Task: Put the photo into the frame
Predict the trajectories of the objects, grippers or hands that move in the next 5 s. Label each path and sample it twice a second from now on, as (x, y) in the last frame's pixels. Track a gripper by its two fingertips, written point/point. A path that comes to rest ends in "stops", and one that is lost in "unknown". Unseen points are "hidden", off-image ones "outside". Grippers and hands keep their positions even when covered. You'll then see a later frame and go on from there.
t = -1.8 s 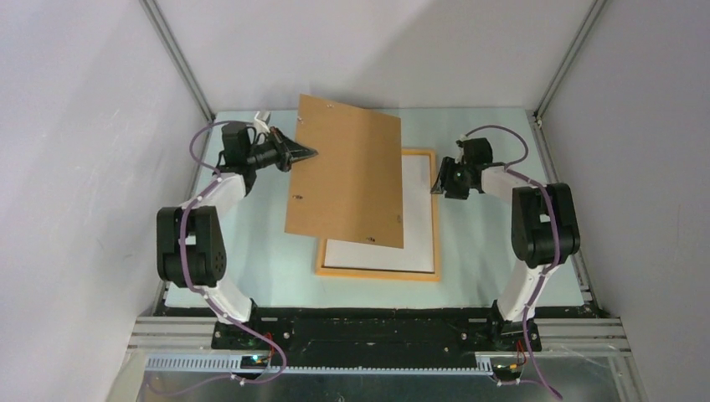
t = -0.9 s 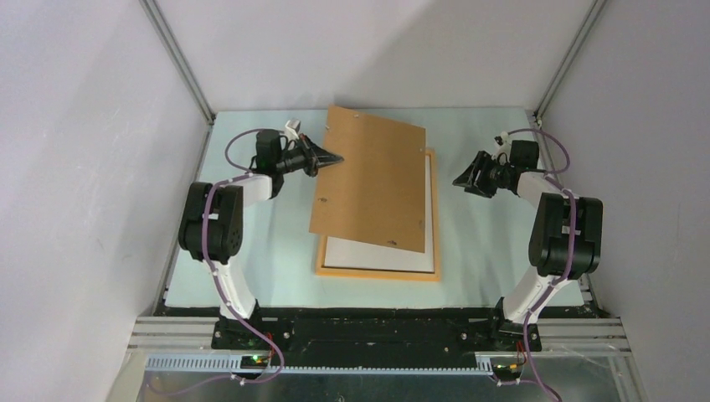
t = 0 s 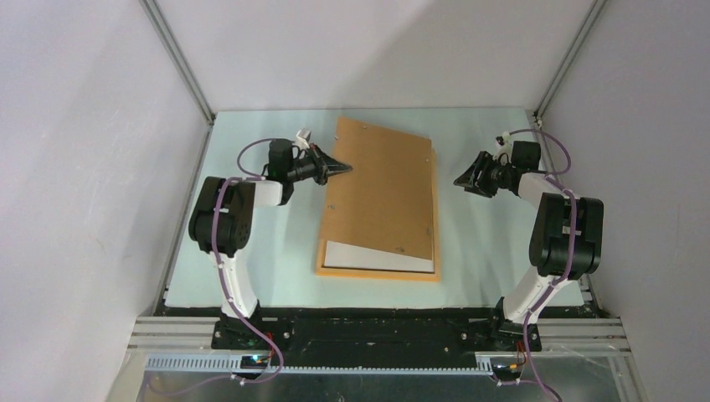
brown backing board: (379, 188) (379, 192) (380, 195) (381, 197) (382, 198) stops
robot's left gripper: (352, 167)/(352, 167) (352, 170)/(352, 170) (352, 174)/(352, 174) (354, 175)/(354, 175) (354, 177)/(354, 177) (354, 180)/(354, 180) stops

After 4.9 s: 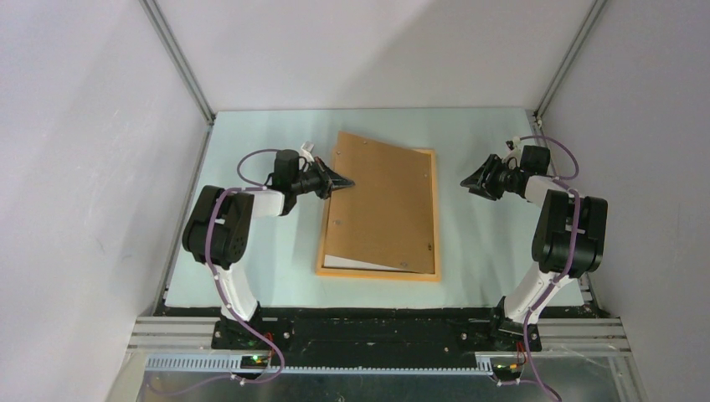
robot's left gripper: (354, 183)/(354, 183) (355, 183)/(355, 183) (352, 193)/(358, 186) (346, 199)/(361, 184) (344, 199)/(362, 187) (343, 203)/(364, 193) (336, 198)/(359, 190) (331, 191)/(355, 184) (321, 182)/(346, 177) (314, 187)/(338, 185) (323, 192)/(338, 191)
robot's right gripper: (463, 183)/(469, 189) (462, 184)/(469, 190) (462, 184)/(469, 190) (462, 184)/(469, 190) (462, 185)/(468, 192) (463, 185)/(469, 191) (463, 185)/(469, 191) (463, 184)/(471, 192) (457, 180)/(469, 189) (444, 185)/(457, 190) (434, 194)/(446, 196)

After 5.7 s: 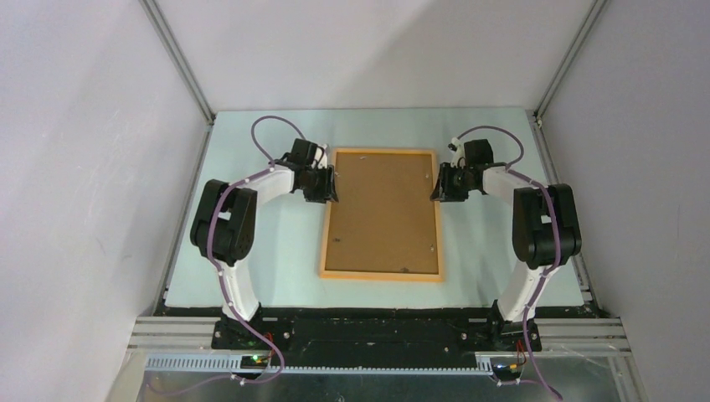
brown backing board: (384, 212) (383, 212) (380, 221) (376, 232) (376, 241) (375, 243) (375, 243) (374, 243) (373, 243) stops
wooden picture frame: (384, 212) (383, 212) (380, 221) (376, 232) (376, 241) (375, 243) (375, 243) (374, 243) (373, 243) stops
robot's left gripper: (327, 201)/(338, 201) (331, 205)/(332, 204) (323, 215)/(323, 215) (323, 222)/(323, 222) stops
robot's right gripper: (432, 198)/(440, 199) (436, 200)/(438, 201) (428, 208)/(430, 208) (420, 221)/(433, 221) (426, 233)/(442, 230) (430, 210)/(444, 210) (426, 210)/(441, 209) (428, 211)/(441, 209) (433, 210)/(440, 209) (428, 202)/(438, 201) (425, 192)/(435, 193)

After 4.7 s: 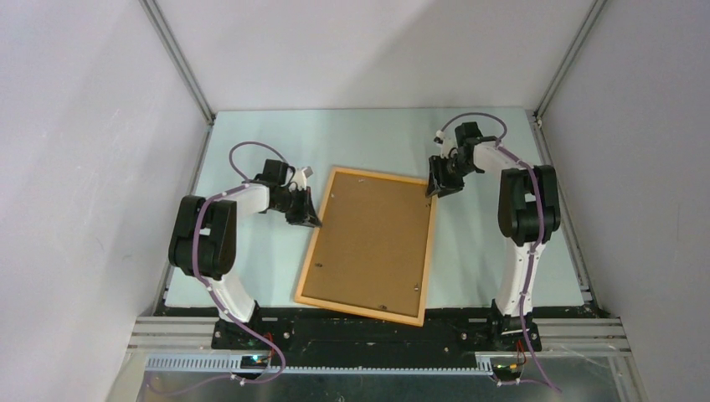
brown backing board: (372, 241) (371, 235) (371, 232) (370, 232) (370, 232) (369, 230) (368, 222) stops
wooden picture frame: (372, 241) (371, 235) (371, 232) (370, 232) (370, 232) (369, 230) (368, 222) stops
robot's left gripper: (320, 225)/(320, 225) (318, 224)/(318, 224) (315, 223)/(319, 222) (306, 219)/(324, 216) (304, 215)/(324, 212) (305, 216)/(324, 213) (305, 218)/(321, 215) stops
robot's right gripper: (427, 196)/(437, 196) (419, 181)/(429, 182) (402, 161)/(414, 160) (429, 201)/(443, 199) (422, 228)/(433, 225) (420, 217)/(424, 216) (413, 200)/(424, 199) (431, 229)/(444, 224) (432, 240)/(445, 234) (430, 240)/(443, 234) (427, 244)/(439, 238)

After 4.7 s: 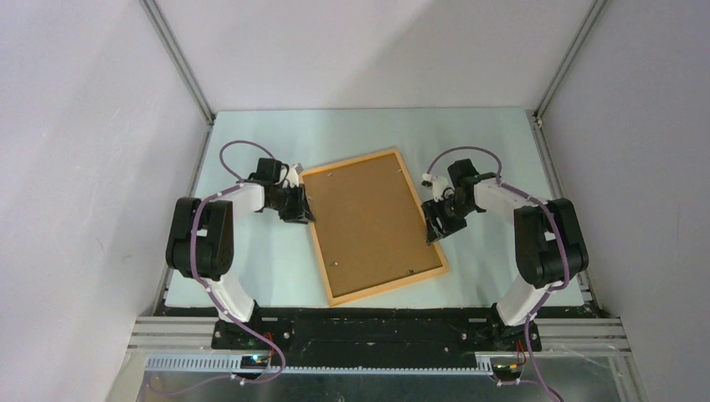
robot's right gripper: (428, 242)/(441, 236) (426, 243)/(438, 237) (425, 243)/(436, 236) (429, 241)/(437, 236) (430, 240)/(436, 236) (434, 234)/(446, 229) (430, 219)/(443, 215) (419, 195)/(429, 193) (411, 198)/(420, 197) (416, 200)/(419, 199) (422, 215)/(425, 214)

